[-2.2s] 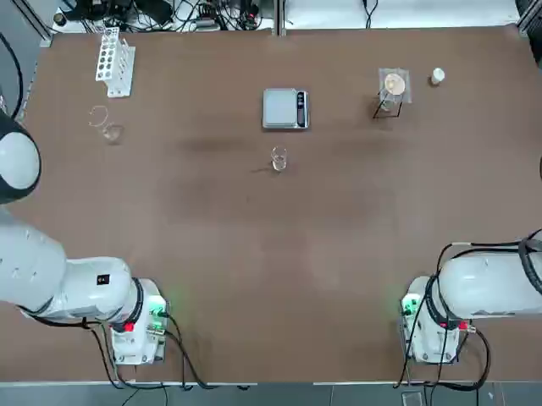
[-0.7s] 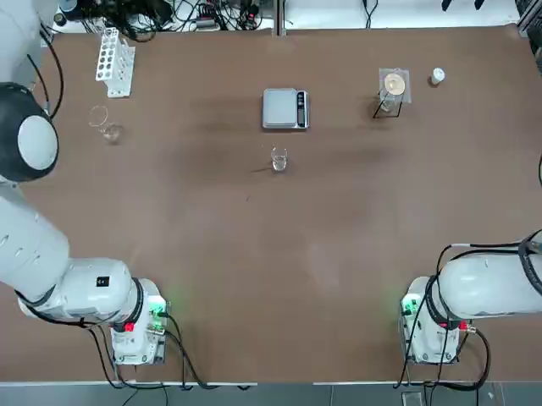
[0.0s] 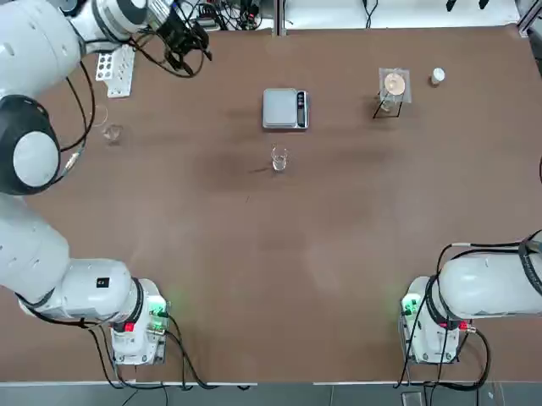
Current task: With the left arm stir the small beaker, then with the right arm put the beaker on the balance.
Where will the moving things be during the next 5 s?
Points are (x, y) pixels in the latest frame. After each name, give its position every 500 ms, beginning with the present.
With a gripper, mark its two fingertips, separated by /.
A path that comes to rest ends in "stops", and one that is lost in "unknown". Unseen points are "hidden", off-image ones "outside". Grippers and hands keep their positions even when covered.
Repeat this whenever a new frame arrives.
left gripper: (191, 73)/(211, 58) (225, 101)/(245, 86) (237, 118)/(254, 106) (248, 134)/(264, 126) (258, 148)/(271, 142) (260, 150)/(272, 146) (261, 152)/(272, 148) (262, 153)/(272, 149) (265, 152)/(271, 150) (267, 151)/(270, 150) (269, 149)/(272, 148)
right gripper: (449, 11)/(482, 8) (451, 12)/(484, 10) (450, 13)/(483, 11) (449, 14)/(482, 13) (449, 15)/(481, 14) (449, 15)/(481, 14) (449, 15)/(482, 14) (450, 15)/(483, 14) (454, 13)/(487, 11) (460, 8)/(493, 7) (462, 6)/(496, 5)

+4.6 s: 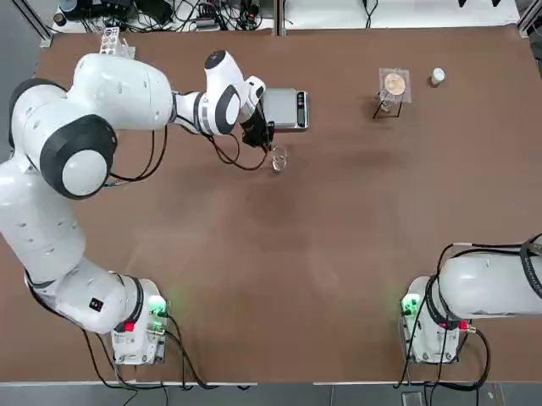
left gripper: (268, 151)/(270, 150) (269, 149)/(272, 148) (272, 147)/(274, 146) (273, 146)/(276, 146) (275, 145)/(277, 145) (276, 145)/(279, 145) stops

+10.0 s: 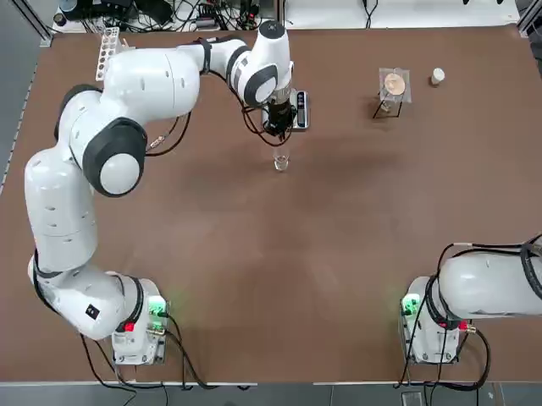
glass stirring rod: (283, 144) (283, 143) (282, 141) (281, 138) (276, 129) (270, 119) (206, 88) (131, 82) (81, 99) (71, 108) (69, 108)
left gripper: (281, 139)/(284, 139) (281, 137)/(283, 137) (280, 136)/(282, 136) (278, 132)/(281, 132) (273, 122)/(275, 122) (267, 112)/(269, 111) (201, 78)/(204, 77) (124, 73)/(127, 71) (71, 90)/(74, 88) (60, 102)/(63, 100) (59, 102)/(61, 100)
right gripper: (465, 4)/(499, 3) (464, 4)/(498, 3) (464, 4)/(498, 3) (463, 4)/(497, 3) (463, 4)/(497, 3) (462, 3)/(496, 3) (462, 3)/(495, 2) outside (442, 8)/(469, 1) (420, 17)/(440, 8) (393, 31)/(405, 21)

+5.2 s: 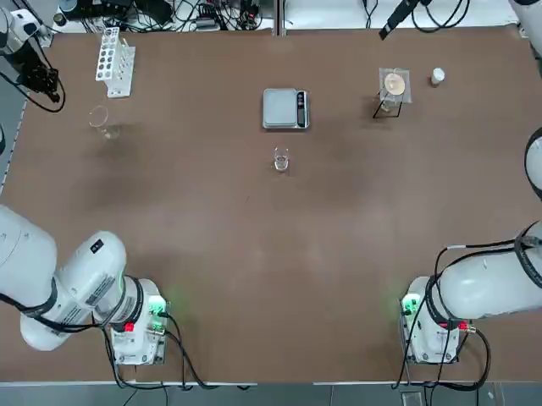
glass stirring rod: (66, 107) (72, 98) (83, 106) (92, 115) (96, 118) (97, 118) (95, 119) (90, 116) (93, 119) (96, 123) (99, 125)
left gripper: (56, 101)/(58, 99) (62, 91)/(64, 90) (73, 100)/(75, 98) (82, 109)/(84, 108) (86, 113)/(88, 111) (87, 113)/(90, 112) (85, 114)/(88, 112) (78, 109)/(84, 104) (68, 83)/(81, 78) (59, 57)/(77, 53) (53, 29)/(78, 28)
right gripper: (382, 38)/(391, 27) (359, 56)/(367, 39) (341, 79)/(346, 60) (328, 101)/(332, 79) (321, 119)/(324, 96) (316, 137)/(318, 114) (312, 154)/(313, 129) (306, 168)/(306, 144) (300, 170)/(300, 145) (294, 171)/(295, 147) (287, 173)/(289, 149)

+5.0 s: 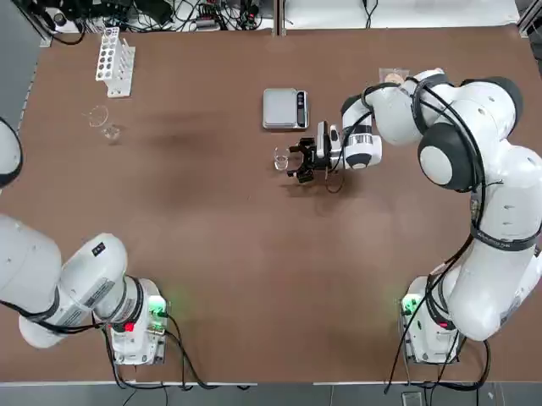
small glass beaker: (281, 159) (281, 159) (280, 159) (280, 160) (279, 161) (279, 161) (279, 159) (280, 147) (283, 119) (287, 101) (289, 101)
left gripper: (53, 29)/(78, 28) (78, 26)/(97, 16) (90, 27)/(107, 13) stops
right gripper: (287, 173)/(289, 149) (285, 173)/(287, 149) (282, 177)/(285, 152) (279, 177)/(282, 152) (278, 174)/(281, 152) (276, 171)/(278, 152) (275, 168)/(278, 151) (275, 155)/(278, 139) (277, 127)/(282, 111) (281, 109)/(286, 93) (282, 109)/(287, 94)

